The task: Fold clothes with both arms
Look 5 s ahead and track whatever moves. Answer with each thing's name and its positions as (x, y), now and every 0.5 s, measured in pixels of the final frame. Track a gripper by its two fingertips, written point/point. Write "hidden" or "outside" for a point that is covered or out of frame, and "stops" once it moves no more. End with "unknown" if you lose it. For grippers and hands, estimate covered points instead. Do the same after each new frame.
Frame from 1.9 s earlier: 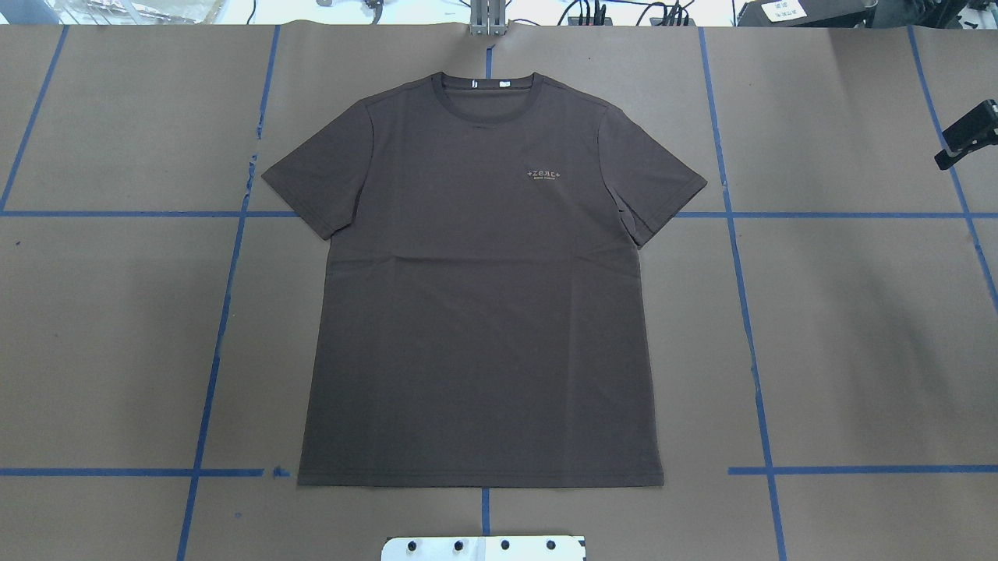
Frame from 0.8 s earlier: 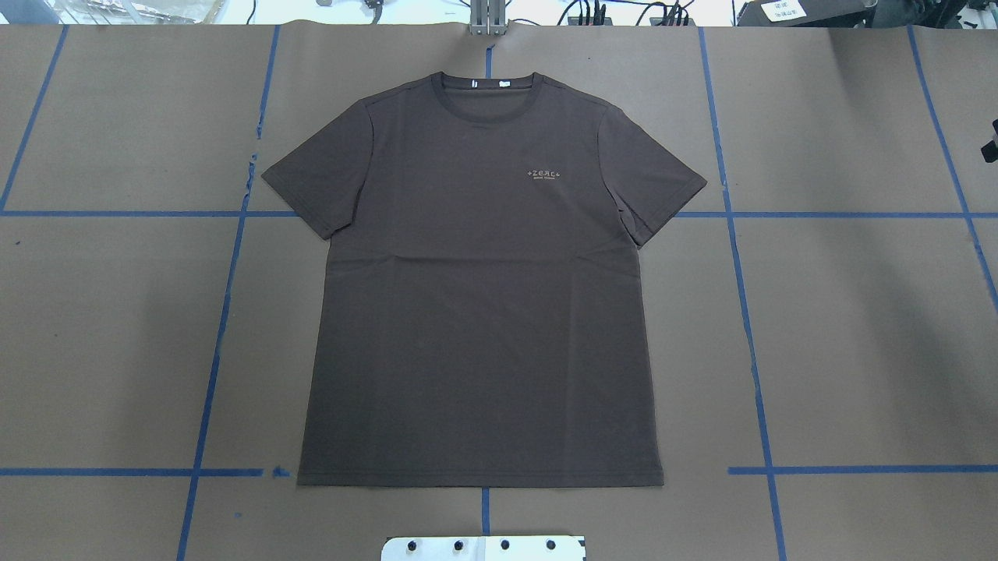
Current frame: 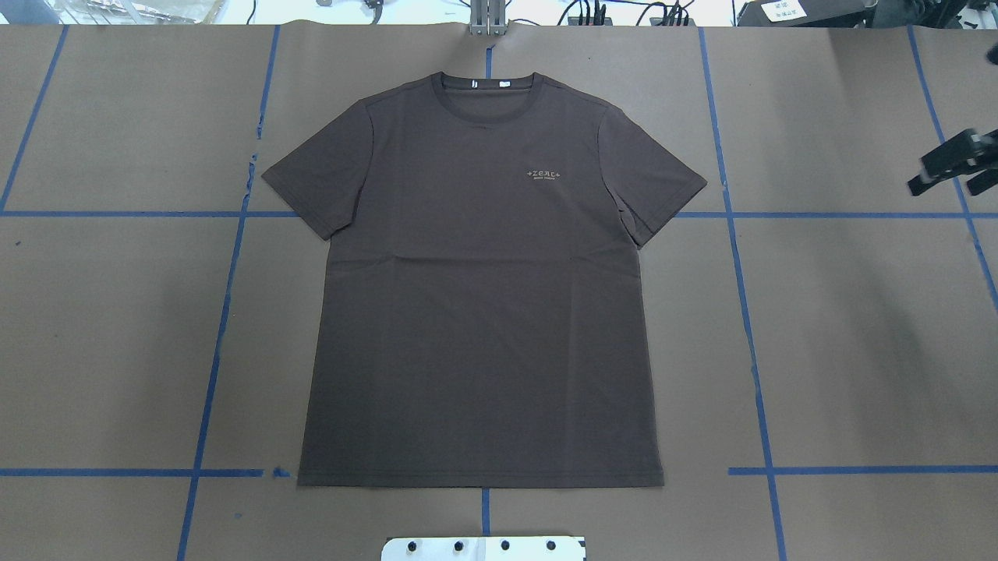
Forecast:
robot's right gripper: (909, 190)/(964, 189) (754, 175)/(809, 183) (647, 206)/(701, 220) (636, 199)/(685, 215) (675, 174)/(715, 188) (680, 165)/(714, 178) (685, 170)/(716, 181) (692, 174)/(707, 179) (695, 175)/(695, 175) (660, 156)/(660, 157) (603, 137)/(604, 137)

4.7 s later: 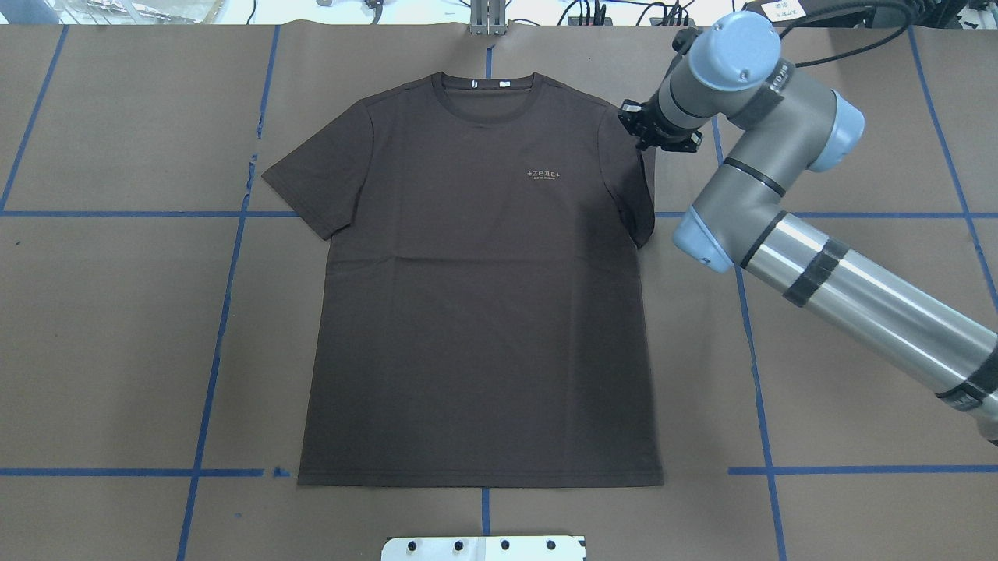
robot's left gripper: outside outside (6, 113)/(53, 122) (154, 128)/(206, 127) (241, 161)/(287, 155) (251, 162)/(289, 158) (252, 165)/(286, 161) (259, 172)/(288, 169) (267, 176)/(279, 174) (289, 174)/(290, 174) (353, 180)/(354, 180)
robot's right gripper: (640, 146)/(640, 146) (580, 137)/(581, 137) (520, 120)/(541, 133) (513, 112)/(564, 145) (549, 123)/(601, 158) (554, 124)/(606, 160) (555, 129)/(607, 164) (559, 137)/(611, 172) (559, 139)/(611, 174) (560, 141)/(611, 176) (573, 151)/(624, 185)

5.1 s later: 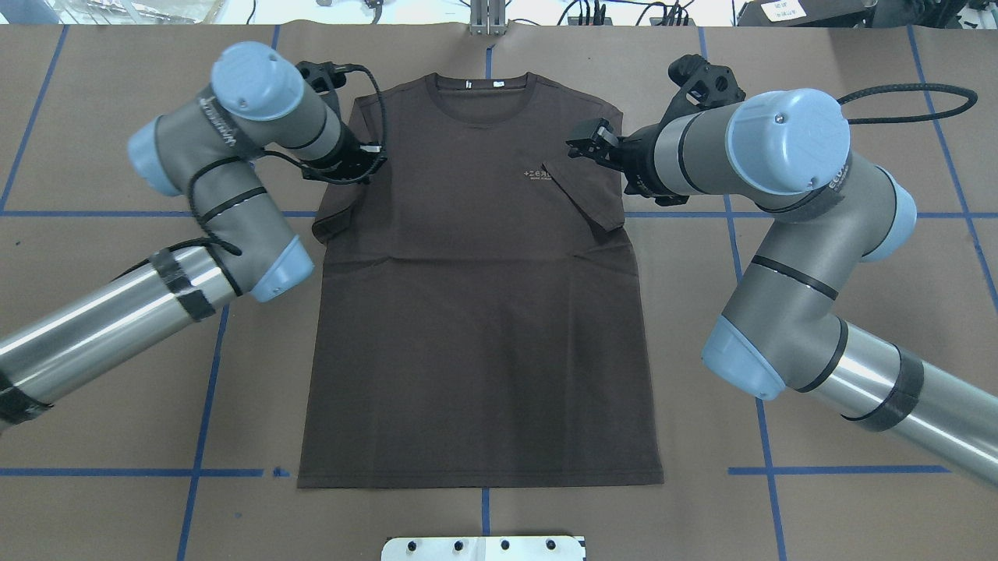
robot's left gripper: (367, 180)/(368, 179) (400, 173)/(402, 173) (414, 165)/(424, 162) (404, 213)/(450, 197) (391, 237)/(438, 217) (386, 239)/(433, 220) stops
robot's right gripper: (574, 153)/(625, 186) (571, 158)/(622, 192) (565, 163)/(616, 195) (543, 221)/(597, 257) (552, 366)/(610, 404) (602, 410)/(652, 450) (613, 416)/(659, 454) (610, 414)/(656, 453) (609, 414)/(656, 453) (611, 418)/(658, 455) (614, 426)/(661, 463)

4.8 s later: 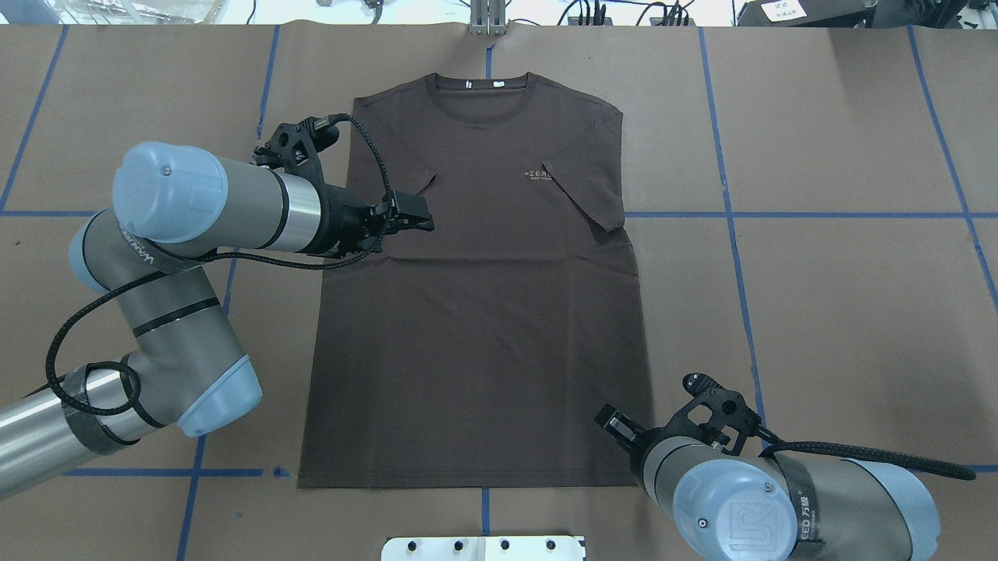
robot's left gripper: (383, 243)/(431, 223) (383, 244)/(430, 225) (382, 245)/(429, 226) (381, 245)/(428, 226) (380, 246)/(427, 227) (380, 246)/(427, 227) (383, 261)/(428, 239) (371, 391)/(417, 368) (328, 465)/(374, 441) (293, 486)/(338, 461) (300, 489)/(328, 473)
robot's right gripper: (613, 423)/(660, 460) (618, 434)/(664, 469) (626, 447)/(670, 480) (628, 455)/(671, 486) (639, 460)/(671, 483) (658, 471)/(662, 473) (654, 468)/(655, 469) stops

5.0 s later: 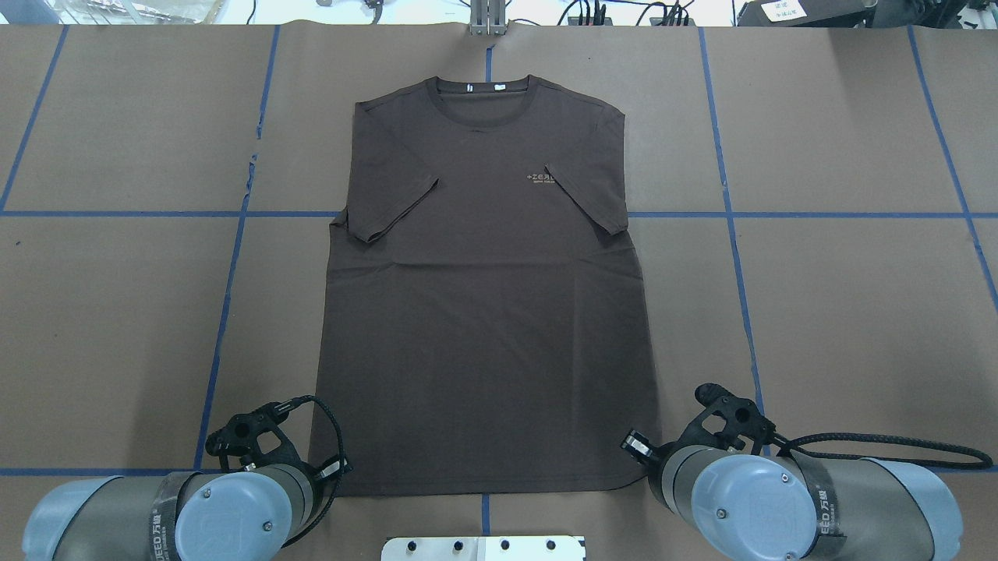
robot's left gripper: (298, 490)/(330, 471) (314, 484)/(314, 483) (291, 500)/(318, 484) (287, 507)/(323, 486) (299, 501)/(315, 492) (313, 498)/(313, 497) (312, 507)/(313, 506) (299, 505)/(331, 488) (296, 500)/(339, 478) (299, 497)/(337, 478) (319, 491)/(328, 486)

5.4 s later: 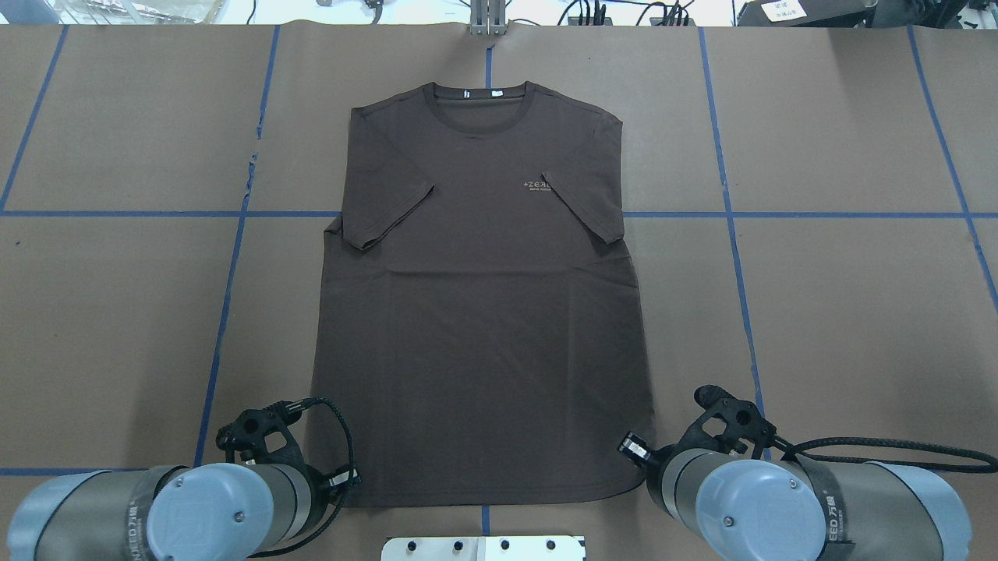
dark brown T-shirt: (482, 301) (488, 325) (488, 293) (489, 254) (489, 224) (488, 214) stops
robot's left gripper: (330, 491)/(332, 490) (340, 510)/(342, 509) (344, 426)/(346, 425) (343, 264)/(345, 263) (351, 174)/(353, 173) (359, 143)/(361, 142) (343, 132)/(375, 124) (340, 133)/(376, 124) stops
robot's right gripper: (648, 465)/(649, 466) (661, 509)/(663, 510) (659, 429)/(661, 431) (637, 261)/(638, 262) (639, 144)/(641, 145) (631, 126)/(632, 127) (615, 123)/(629, 132) (608, 197)/(642, 223) (616, 265)/(650, 291) (626, 278)/(658, 302) (626, 283)/(655, 304)

